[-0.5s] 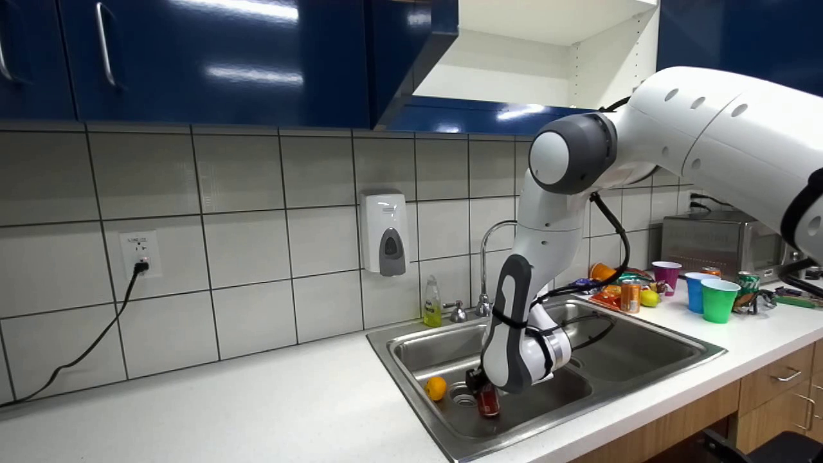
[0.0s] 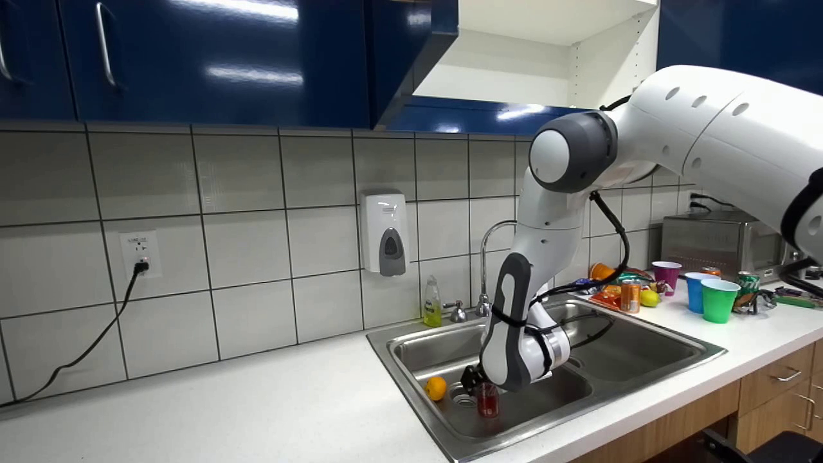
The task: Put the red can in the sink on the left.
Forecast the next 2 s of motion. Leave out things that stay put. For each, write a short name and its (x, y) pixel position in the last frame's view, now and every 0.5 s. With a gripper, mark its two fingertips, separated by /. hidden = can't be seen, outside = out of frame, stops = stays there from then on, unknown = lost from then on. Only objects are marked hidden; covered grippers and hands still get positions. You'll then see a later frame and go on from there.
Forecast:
gripper: (497, 382)/(471, 394) (501, 378)/(474, 389) (512, 367)/(484, 377) (510, 355)/(481, 365) (512, 349)/(482, 358)

